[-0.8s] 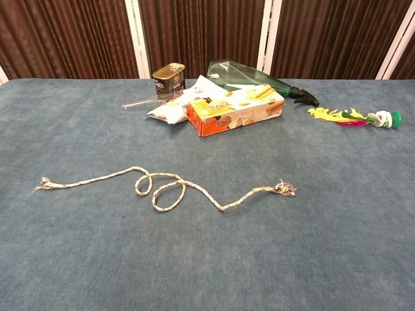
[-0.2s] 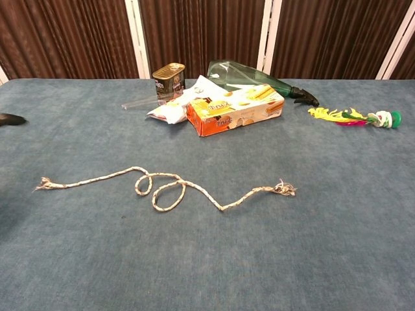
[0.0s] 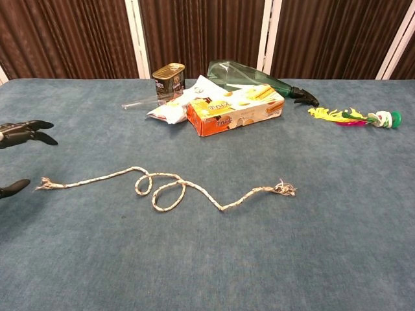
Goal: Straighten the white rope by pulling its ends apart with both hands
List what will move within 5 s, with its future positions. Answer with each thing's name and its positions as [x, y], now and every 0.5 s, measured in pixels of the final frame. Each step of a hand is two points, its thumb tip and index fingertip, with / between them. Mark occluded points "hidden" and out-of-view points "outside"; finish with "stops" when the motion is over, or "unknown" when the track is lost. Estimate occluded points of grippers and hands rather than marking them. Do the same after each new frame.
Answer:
white rope: [166, 187] [166, 187] [166, 187] [166, 187] [164, 187] [161, 187] [160, 186] [160, 186] [161, 186] [185, 182] [204, 175]
left hand: [29, 181]/[56, 143] [42, 187]/[60, 168] [49, 189]/[57, 181] [50, 187]/[53, 183] [39, 189]/[41, 184] [24, 180]/[27, 176] [21, 178]/[23, 174] [21, 177]/[23, 173] [20, 176]/[23, 172] [8, 167]/[9, 163] [0, 162]/[0, 157]
right hand: outside outside outside outside [414, 178]/[372, 124] [330, 192]/[309, 169] [283, 194]/[270, 179] [276, 194]/[270, 188] [281, 192]/[278, 187] [343, 176]/[340, 171] [379, 166]/[377, 161]

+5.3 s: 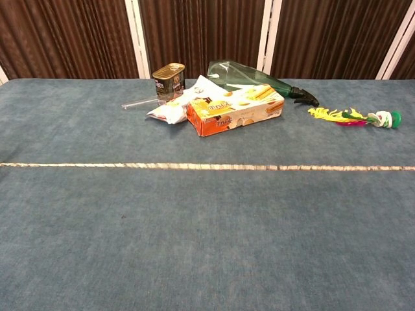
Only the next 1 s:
white rope: [211, 167] [212, 189] [213, 189]
left hand: outside [0, 178]/[0, 173] [0, 178]/[0, 148]

